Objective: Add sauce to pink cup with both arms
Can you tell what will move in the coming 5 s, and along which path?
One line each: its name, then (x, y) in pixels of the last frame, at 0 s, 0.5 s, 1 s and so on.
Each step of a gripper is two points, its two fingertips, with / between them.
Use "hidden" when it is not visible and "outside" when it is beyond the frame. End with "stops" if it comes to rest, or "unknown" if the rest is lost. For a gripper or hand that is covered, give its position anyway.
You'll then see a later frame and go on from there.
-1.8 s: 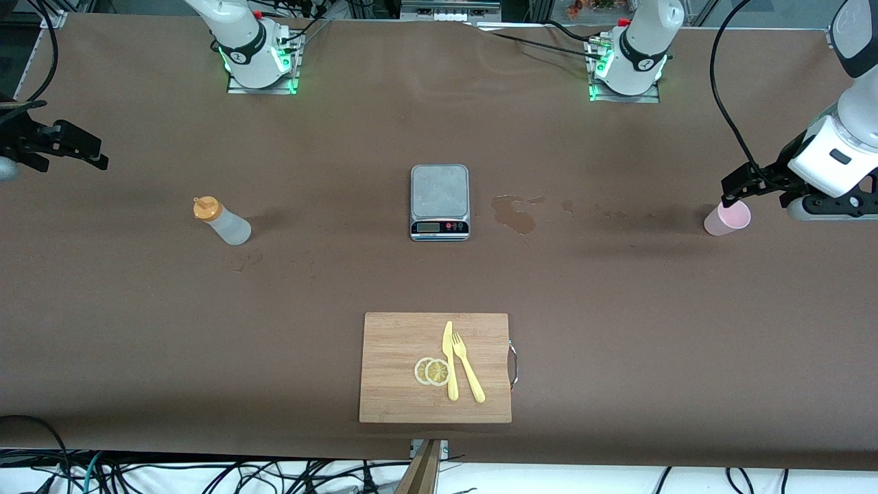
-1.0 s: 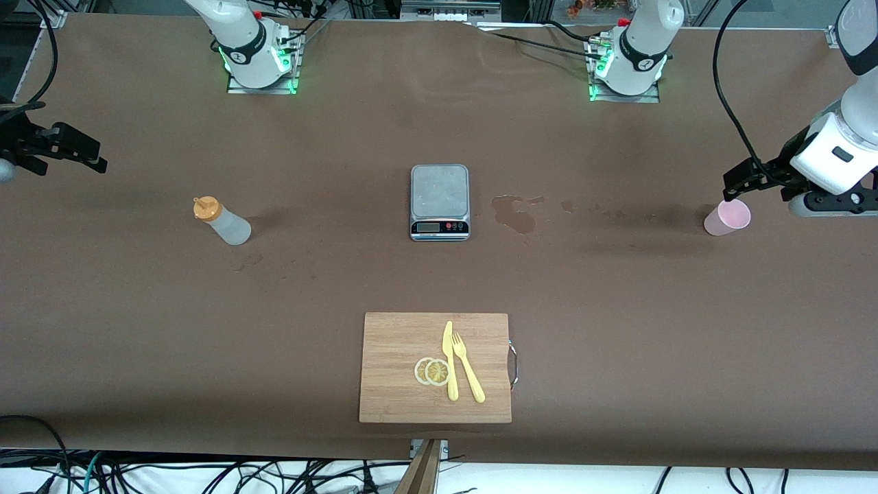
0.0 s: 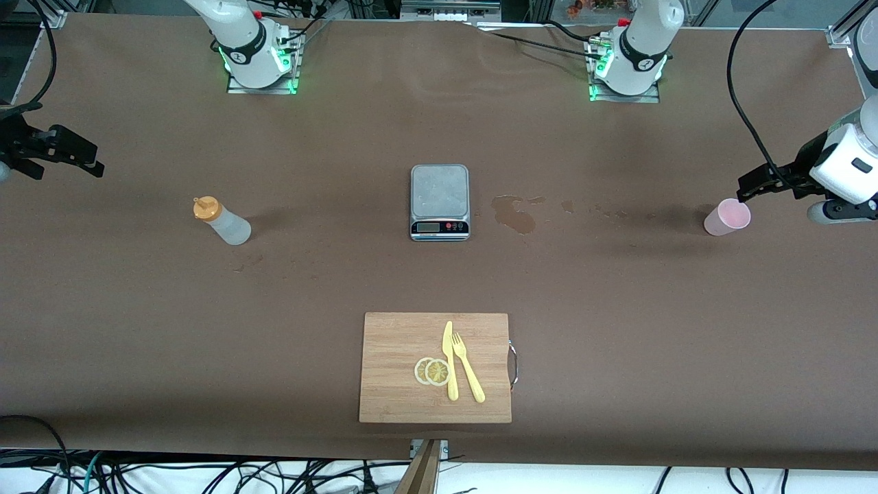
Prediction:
pink cup: (727, 217) (727, 217) (727, 217) (727, 217) (727, 217) (729, 216) (738, 214) (642, 207) (540, 194) (476, 185) (450, 185)
robot's left gripper: (741, 196)/(794, 192) (751, 189)/(802, 184) (794, 191)/(839, 187) (773, 205)/(808, 208) (740, 210)/(770, 212) (737, 211)/(745, 212) (753, 214)/(754, 214) (664, 211)/(666, 211) (549, 195)/(551, 195) (478, 173)/(479, 172) (464, 185)/(466, 185)
robot's right gripper: (43, 174)/(98, 173) (42, 174)/(98, 173) (42, 174)/(98, 173) (38, 174)/(94, 173) (39, 175)/(94, 174) (40, 175)/(95, 174) (37, 175)/(92, 174) (31, 175)/(84, 173) (51, 177)/(101, 156) (70, 199)/(98, 158) (106, 222)/(115, 178)

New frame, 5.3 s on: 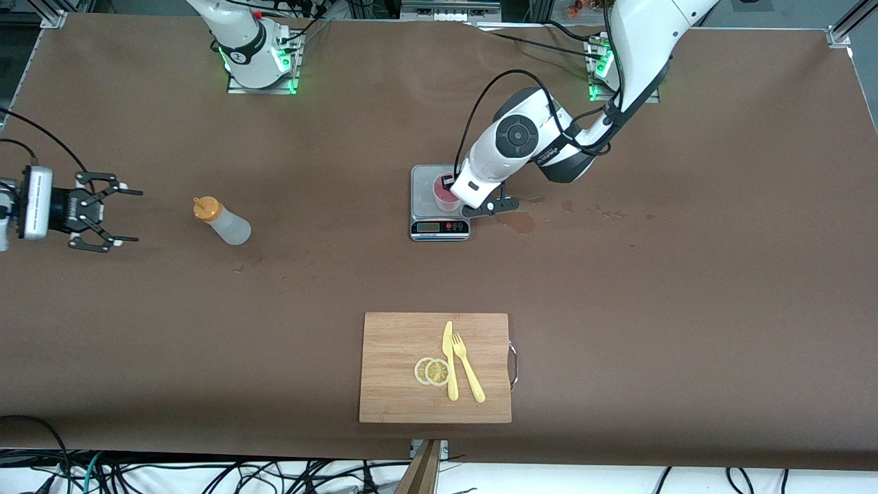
sauce bottle with orange cap: (225, 222) (225, 222) (225, 222) (225, 222) (225, 222) (224, 232) (232, 240) (261, 230) (296, 207) (325, 183) (353, 170)
robot's left gripper: (457, 188)/(464, 187) (447, 192)/(478, 187) (481, 188)/(521, 178) (565, 200)/(610, 192) (671, 213)/(719, 207) (702, 203)/(753, 197) (708, 198)/(759, 193) stops
robot's right gripper: (136, 237)/(141, 195) (176, 240)/(177, 202) (198, 241)/(199, 206) (212, 234)/(213, 199) (223, 231)/(223, 202) (230, 232)/(230, 218) (234, 249)/(234, 234) (269, 242)/(269, 225) (309, 217)/(311, 200) (345, 187)/(349, 172) (372, 177)/(377, 164)

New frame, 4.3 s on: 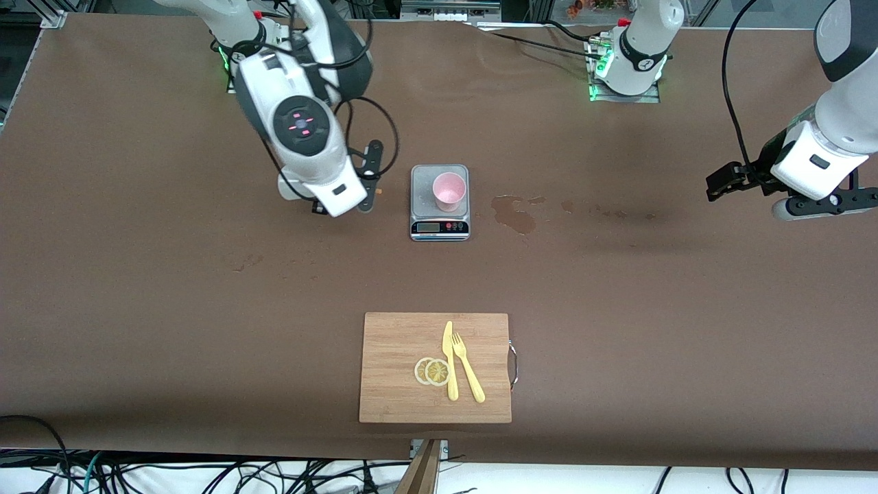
sauce bottle with orange cap: (314, 188) (341, 175) (368, 162) (378, 158) (361, 165) (304, 189) (235, 209) (181, 215) (190, 226) (210, 231) (221, 231)
robot's right gripper: (329, 197)/(333, 181) (367, 180)/(372, 166) (379, 174)/(385, 162) (388, 170)/(393, 158) (382, 177)/(388, 164) (317, 203)/(323, 188) (248, 215)/(250, 198) (190, 222)/(188, 205) (187, 228)/(185, 214) (217, 232)/(216, 220) (225, 230)/(225, 217)

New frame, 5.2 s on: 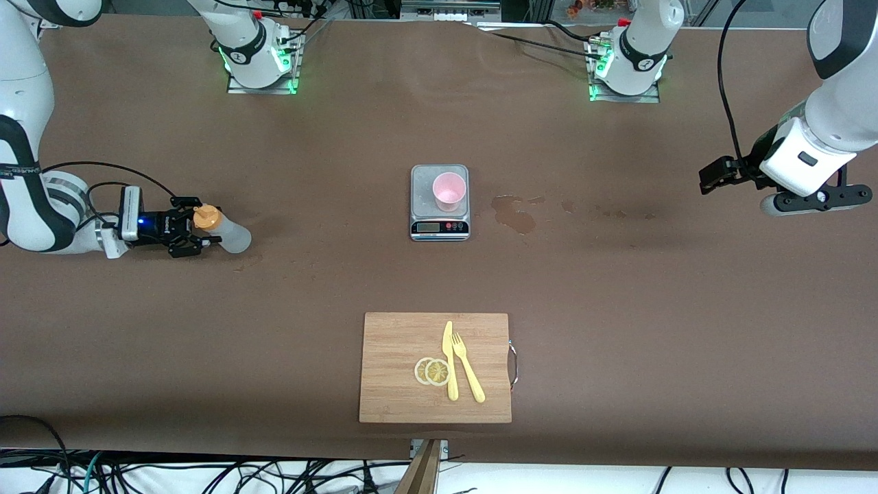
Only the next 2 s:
robot's right gripper: (222, 236)/(221, 212) (190, 245)/(190, 211) (104, 214)/(106, 171) (37, 166)/(59, 119) (49, 157)/(91, 124)

